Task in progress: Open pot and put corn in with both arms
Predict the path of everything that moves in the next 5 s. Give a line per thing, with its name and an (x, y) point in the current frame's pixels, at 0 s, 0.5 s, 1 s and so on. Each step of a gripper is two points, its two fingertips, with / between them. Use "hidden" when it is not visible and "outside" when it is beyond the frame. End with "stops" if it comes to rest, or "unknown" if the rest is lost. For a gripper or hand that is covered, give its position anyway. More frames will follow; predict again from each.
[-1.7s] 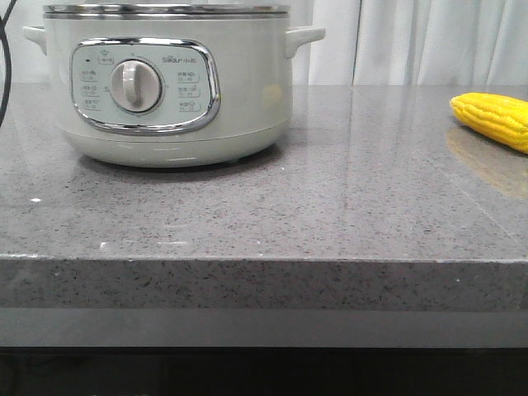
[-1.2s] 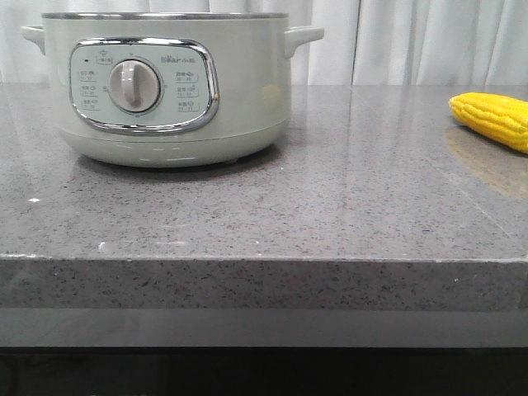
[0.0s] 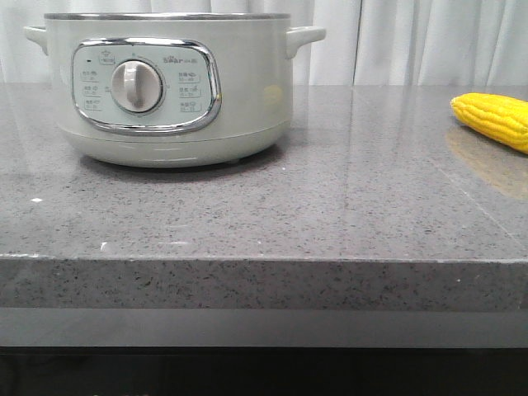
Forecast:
yellow corn cob: (500, 122) (500, 122) (500, 122) (500, 122) (499, 108) (498, 84) hidden hidden (188, 7) hidden hidden
robot's right gripper: outside outside outside (492, 111)/outside (491, 130)/(526, 130) (477, 25)/(514, 25) outside outside (183, 38)/(218, 37) outside outside

